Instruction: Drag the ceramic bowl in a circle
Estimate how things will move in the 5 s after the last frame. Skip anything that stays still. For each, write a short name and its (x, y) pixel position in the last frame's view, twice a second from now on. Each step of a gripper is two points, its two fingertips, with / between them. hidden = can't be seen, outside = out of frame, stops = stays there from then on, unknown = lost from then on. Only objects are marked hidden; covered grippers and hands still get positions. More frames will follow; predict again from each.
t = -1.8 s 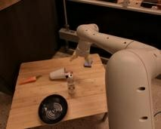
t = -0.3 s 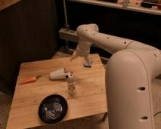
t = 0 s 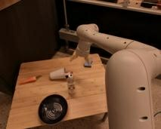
black ceramic bowl: (53, 109) (53, 109) (53, 109) (53, 109) (53, 109) (53, 109) (53, 109) (53, 109) (53, 109) (48, 110) (42, 111)
robot's right gripper: (71, 62)/(87, 65) (71, 62)/(87, 65) (76, 66)/(93, 70) (76, 77)/(91, 82) (73, 85)/(87, 88) (72, 86)/(87, 89) (67, 90)/(82, 92) (57, 104)/(73, 104) (56, 107)/(71, 105) (56, 105)/(62, 104) (54, 107)/(55, 107)

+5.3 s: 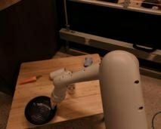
black ceramic bowl: (41, 110) (37, 107) (43, 105) (51, 100) (57, 96) (61, 100) (64, 108) (58, 115) (46, 119) (42, 112) (48, 104)
robot's right gripper: (53, 107)/(54, 107) (48, 101)/(49, 101) (54, 99)/(55, 99) (63, 95)/(64, 95) (68, 92)/(69, 92) (73, 97)/(74, 97) (76, 105)/(77, 105) (69, 113)/(70, 113) (56, 115)/(58, 114) (54, 105)/(55, 105) (60, 99)/(61, 99)

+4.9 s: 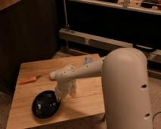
black ceramic bowl: (46, 104) (56, 104) (57, 106) (52, 111) (48, 116) (47, 107) (55, 98) (67, 99) (67, 109) (57, 115) (48, 109)
small clear bottle with white cap: (72, 85) hidden hidden hidden (82, 85) (82, 85) (82, 85) hidden hidden (84, 85) (84, 85)
robot's right gripper: (59, 100)/(60, 100) (68, 99)/(69, 99) (73, 104)/(74, 104) (70, 114)/(71, 113) (60, 112)/(61, 111) (59, 102)/(60, 102) (66, 95)/(67, 95) (78, 98)/(79, 98) (79, 106)/(80, 106) (71, 113)/(72, 112) (58, 105)/(59, 104)

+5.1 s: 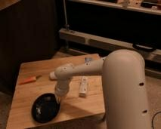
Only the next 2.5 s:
black ceramic bowl: (46, 108) (52, 96) (61, 98) (65, 107) (58, 114) (43, 115)
robot's right gripper: (57, 103)/(58, 103) (62, 93)/(63, 93) (71, 94)/(72, 94) (79, 104)/(80, 104) (71, 114)/(72, 114) (55, 111)/(56, 110)

